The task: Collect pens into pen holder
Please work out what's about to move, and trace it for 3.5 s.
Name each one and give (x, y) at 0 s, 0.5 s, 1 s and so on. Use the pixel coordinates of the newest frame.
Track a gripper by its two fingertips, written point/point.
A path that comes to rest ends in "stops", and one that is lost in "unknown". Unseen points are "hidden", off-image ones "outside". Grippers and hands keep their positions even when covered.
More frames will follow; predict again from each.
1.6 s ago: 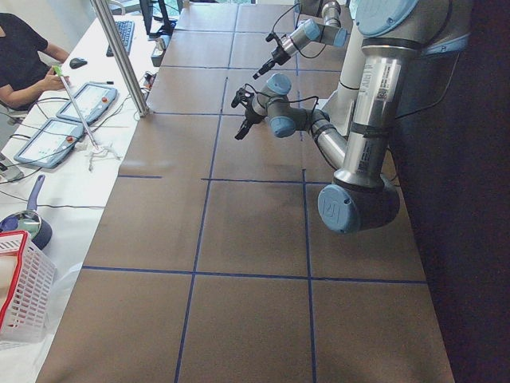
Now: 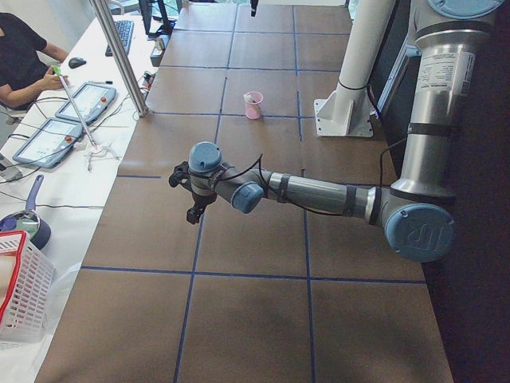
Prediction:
robot's left gripper: (198, 221)/(213, 202) (199, 231)/(211, 207) (210, 247)/(219, 221) (218, 267)/(227, 239) (221, 263)/(228, 235) (230, 267)/(235, 238) (233, 267)/(239, 239) (240, 274)/(246, 245)
robot's right gripper: (254, 19)/(254, 17) (260, 13)/(259, 10) (263, 6)/(262, 4) (266, 0)/outside (270, 1)/outside stops

